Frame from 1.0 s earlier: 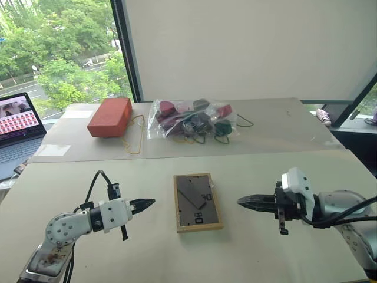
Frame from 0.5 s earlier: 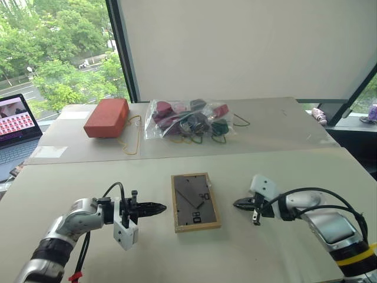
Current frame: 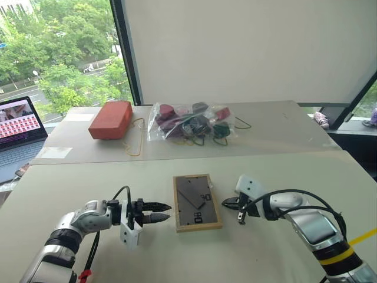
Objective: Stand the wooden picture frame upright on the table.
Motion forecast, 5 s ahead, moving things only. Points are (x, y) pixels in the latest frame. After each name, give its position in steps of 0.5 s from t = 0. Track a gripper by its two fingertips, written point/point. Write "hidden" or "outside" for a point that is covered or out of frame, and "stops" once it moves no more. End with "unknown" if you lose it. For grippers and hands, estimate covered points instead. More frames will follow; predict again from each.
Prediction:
wooden picture frame: (197, 202) (197, 202) (194, 204) (195, 203) (196, 203) (196, 202) (197, 203) (195, 201) (194, 199) (193, 196) (200, 174)
left gripper: (171, 208)/(170, 216) (178, 200)/(174, 223) (182, 208)/(179, 222) (183, 209)/(180, 220) (184, 209)/(182, 219) (184, 209)/(182, 219) (185, 210)/(183, 220) (184, 208)/(182, 218) (183, 203)/(180, 215) (181, 199)/(179, 211) (171, 178)/(177, 195)
right gripper: (222, 203)/(222, 204) (217, 202)/(217, 204) (213, 202)/(213, 204) (210, 191)/(206, 197) (204, 175)/(196, 186) (191, 187)/(185, 199) (193, 180)/(189, 189) (222, 184)/(222, 205) (217, 188)/(221, 210) (207, 190)/(212, 204) (215, 171)/(217, 184)

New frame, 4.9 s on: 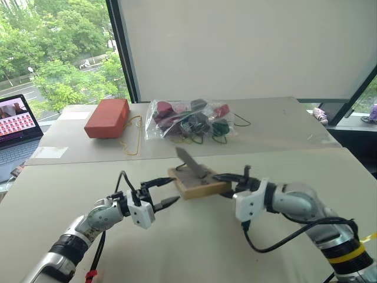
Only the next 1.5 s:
wooden picture frame: (199, 181) (205, 148) (205, 159) (206, 166)
left gripper: (176, 179)/(180, 197) (155, 176)/(167, 190) stops
right gripper: (213, 177)/(216, 190) (226, 149)/(220, 156) (222, 162)/(216, 171) (222, 169)/(215, 180)

